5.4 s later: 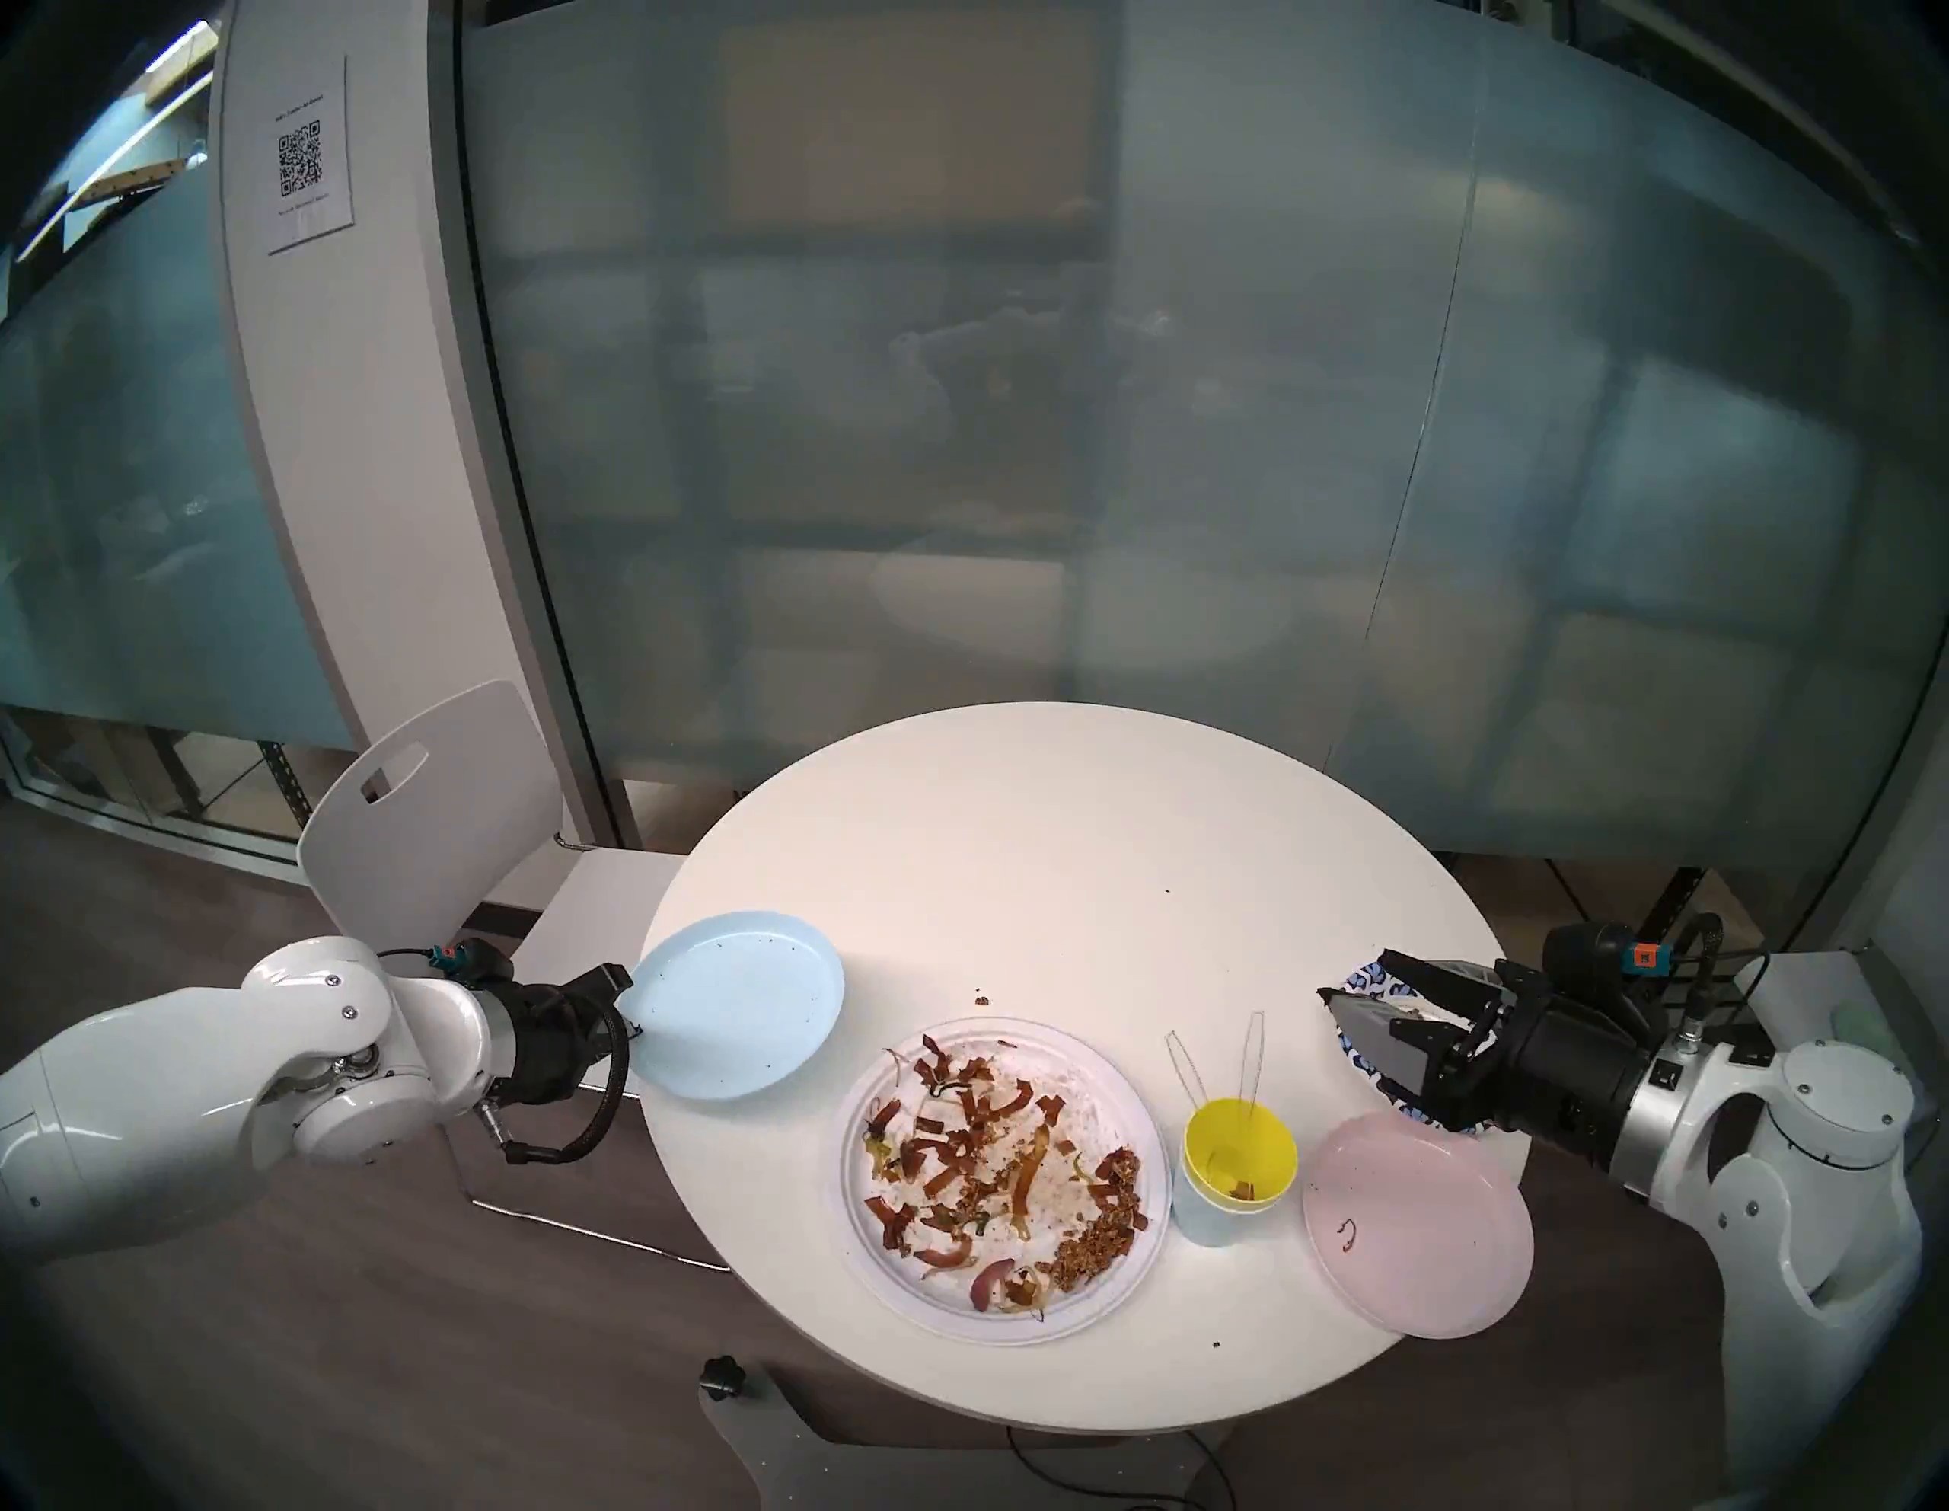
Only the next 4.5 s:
light blue plate: [731, 1005] [800, 1042] [890, 1117] [972, 1162] stops
robot's left gripper: [631, 1028]/[634, 1025] [701, 1057]/[705, 1054] [787, 1127]/[791, 1124] [860, 1150]/[864, 1148] [861, 1127]/[866, 1125] [826, 1120]/[892, 1097] [799, 1047]/[882, 1005] [814, 1035]/[895, 989] [800, 1017]/[877, 966] [789, 1016]/[865, 964]
robot's right gripper: [1382, 966]/[1323, 994] [1381, 967]/[1322, 994] [1417, 988]/[1356, 1013] [1443, 1014]/[1382, 1038] [1446, 1024]/[1386, 1048] [1430, 1016]/[1366, 1043] [1460, 1044]/[1395, 1068] [1516, 1142]/[1452, 1158] [1530, 1124]/[1490, 1126] [1549, 1085]/[1517, 1078]

